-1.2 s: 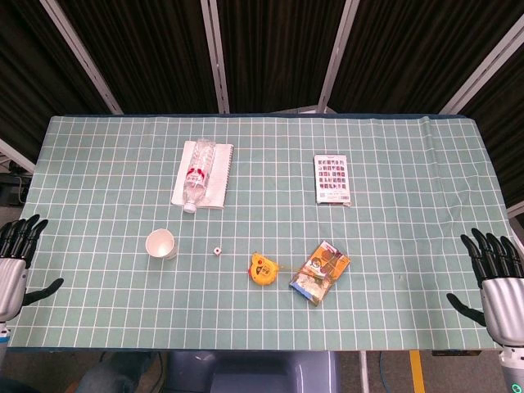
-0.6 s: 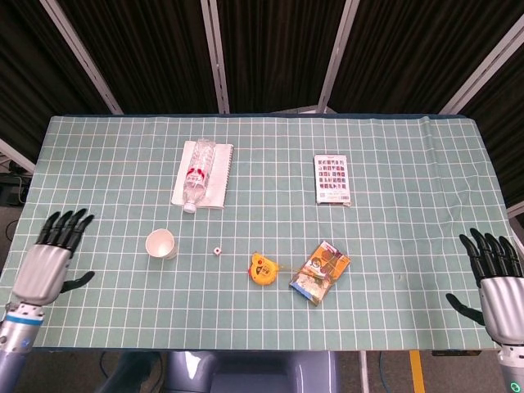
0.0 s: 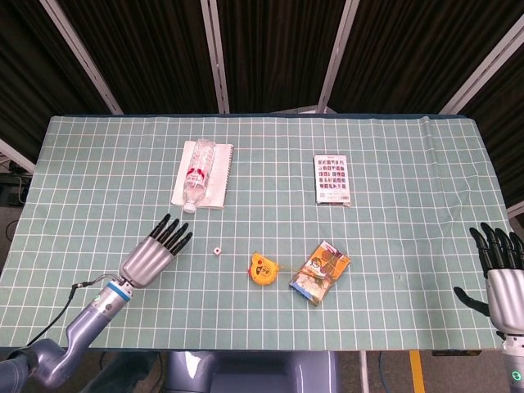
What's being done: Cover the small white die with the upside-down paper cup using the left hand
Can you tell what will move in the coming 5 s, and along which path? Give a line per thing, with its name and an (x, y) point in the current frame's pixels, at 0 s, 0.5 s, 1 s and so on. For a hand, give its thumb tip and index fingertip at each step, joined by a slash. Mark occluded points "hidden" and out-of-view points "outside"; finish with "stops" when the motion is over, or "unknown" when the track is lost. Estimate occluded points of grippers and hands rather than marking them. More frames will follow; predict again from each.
white paper cup: hidden (162, 245) (160, 241) (156, 237) (159, 231) (170, 224) (171, 222) (170, 223) (165, 225) (170, 225) (196, 233)
left robot hand: (174, 257)/(192, 234) (173, 259)/(188, 248) (165, 254)/(180, 235) (161, 248)/(166, 228) (159, 246)/(157, 213) (158, 248)/(166, 201) (163, 244)/(185, 212) (170, 239)/(191, 218) (170, 239)/(187, 221) (176, 238)/(185, 216) (196, 244)/(196, 218)

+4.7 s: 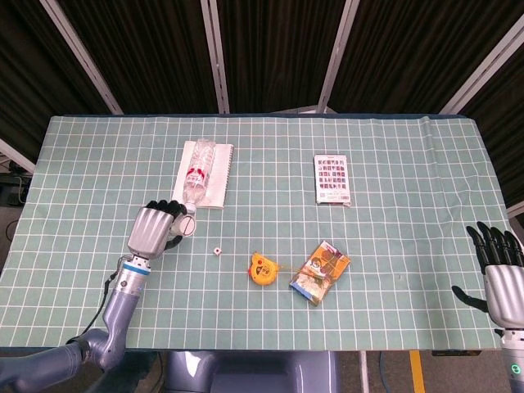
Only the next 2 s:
white paper cup: (176, 224) (209, 239) (220, 247) (219, 251) (219, 252)
left robot hand: (181, 237)/(185, 211) (207, 248)/(204, 222) (217, 254)/(214, 228) (216, 259)/(215, 217) (198, 251)/(192, 194)

